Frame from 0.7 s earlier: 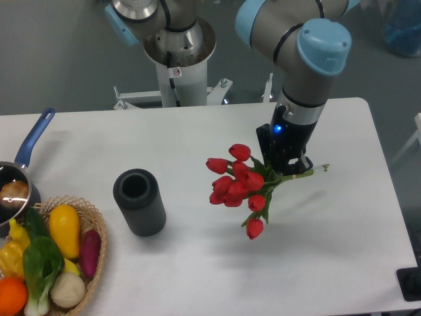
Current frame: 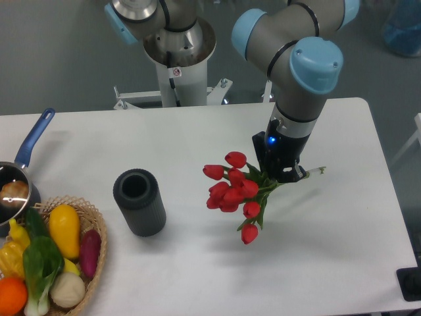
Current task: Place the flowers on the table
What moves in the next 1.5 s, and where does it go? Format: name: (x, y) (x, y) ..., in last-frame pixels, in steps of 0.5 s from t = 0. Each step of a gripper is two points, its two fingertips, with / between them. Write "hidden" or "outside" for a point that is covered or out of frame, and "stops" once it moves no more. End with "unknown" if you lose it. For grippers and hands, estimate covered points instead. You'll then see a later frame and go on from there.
red tulip bouquet: (247, 190) (239, 196) (238, 206) (242, 214)
black robot gripper: (279, 177)/(287, 185) (269, 184)/(278, 191) (263, 188)/(275, 198) (261, 188)/(277, 199)

